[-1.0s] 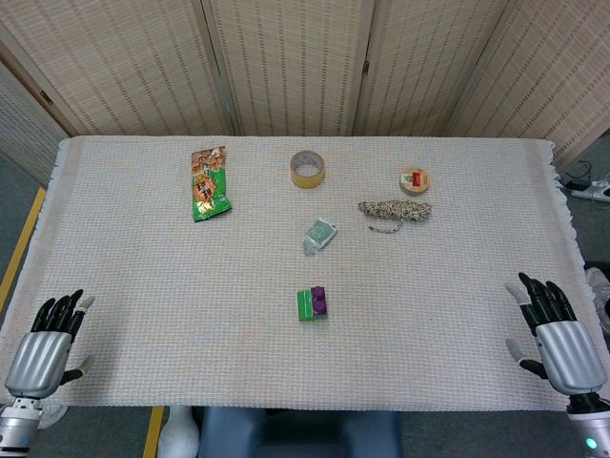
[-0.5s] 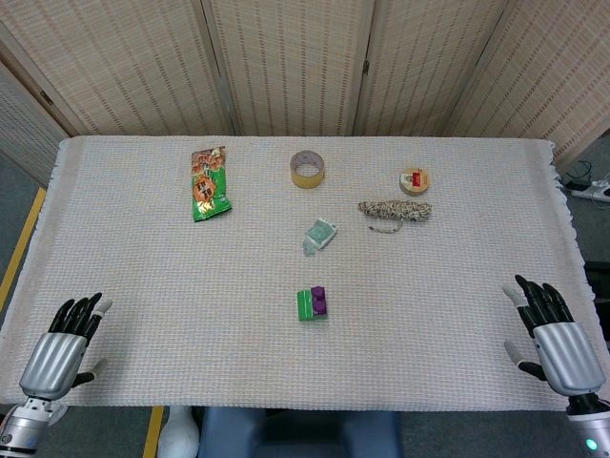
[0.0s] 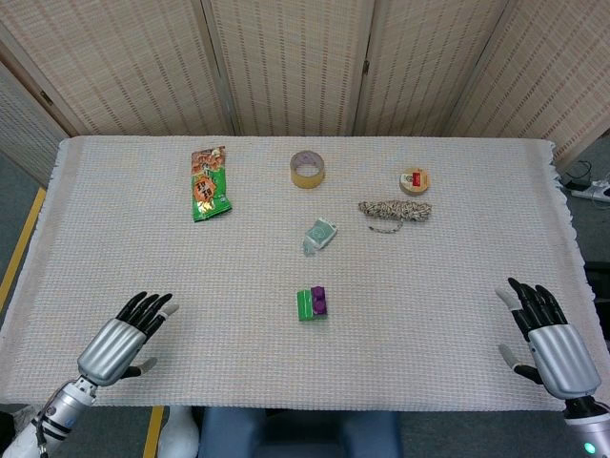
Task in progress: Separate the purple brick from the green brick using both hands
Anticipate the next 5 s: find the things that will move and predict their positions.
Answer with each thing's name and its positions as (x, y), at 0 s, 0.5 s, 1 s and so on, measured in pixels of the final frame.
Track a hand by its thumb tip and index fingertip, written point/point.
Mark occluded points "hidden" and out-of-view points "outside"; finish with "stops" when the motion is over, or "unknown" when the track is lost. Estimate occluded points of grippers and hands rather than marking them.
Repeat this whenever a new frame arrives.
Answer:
left robot hand: (155, 359)/(178, 305) (232, 346)/(256, 314) (283, 331)/(306, 307) (305, 323)/(332, 293) (306, 322)/(331, 280) (300, 325)/(317, 277) (302, 326)/(317, 281) (312, 319)/(321, 278) (315, 316)/(319, 278) stops
right robot hand: (500, 344)/(496, 289) (500, 340)/(496, 285) (502, 338)/(498, 282) (503, 337)/(501, 279) (505, 335)/(503, 277) (505, 333)/(503, 275) (504, 332)/(502, 275) (503, 333)/(501, 276) (501, 332)/(497, 276) (501, 332)/(498, 275) (488, 332)/(483, 276)

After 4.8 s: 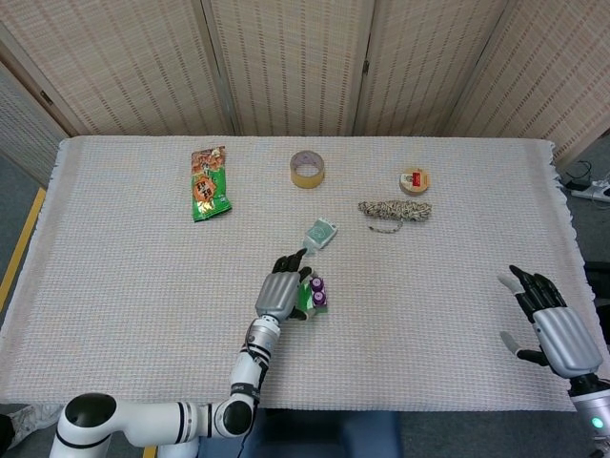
purple brick: (318, 292) (321, 292) (325, 297) (330, 303) (336, 308) (335, 302) (335, 302) (326, 294) (307, 288) (275, 293) (273, 302)
green brick: (312, 298) (316, 298) (322, 304) (330, 310) (329, 313) (331, 309) (329, 307) (341, 304) (360, 303) (397, 305) (418, 309)
left robot hand: (315, 311)/(316, 275) (315, 314)/(319, 274) (320, 320)/(324, 279) (327, 325)/(329, 284) (330, 331)/(333, 289) (331, 323)/(331, 281) (333, 324)/(334, 283) (323, 315)/(324, 276) (304, 308)/(305, 270) (271, 310)/(272, 276) (268, 319)/(271, 284)
right robot hand: (501, 332)/(498, 275) (468, 333)/(462, 278) (410, 328)/(401, 274) (358, 325)/(345, 273) (335, 329)/(323, 284) (335, 329)/(323, 279) (335, 326)/(324, 280) (345, 324)/(333, 282) (363, 322)/(349, 284) (400, 323)/(385, 287) (419, 324)/(407, 291)

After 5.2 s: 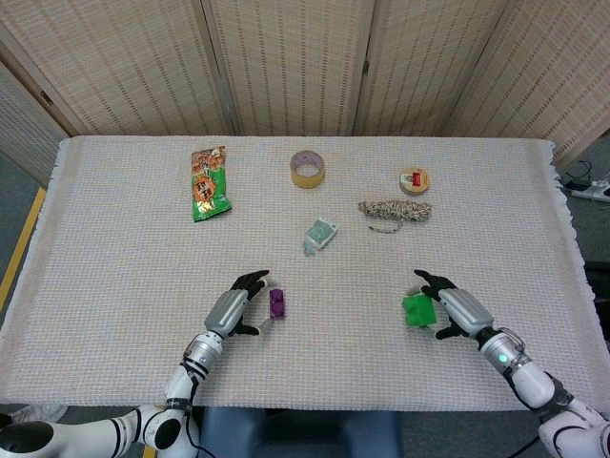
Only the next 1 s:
green brick: (419, 310) (396, 302) (396, 302)
left robot hand: (271, 321)/(276, 284) (264, 312)/(271, 268) (171, 325)/(181, 280)
right robot hand: (420, 326)/(408, 293) (427, 325)/(411, 275) (478, 330)/(467, 278)

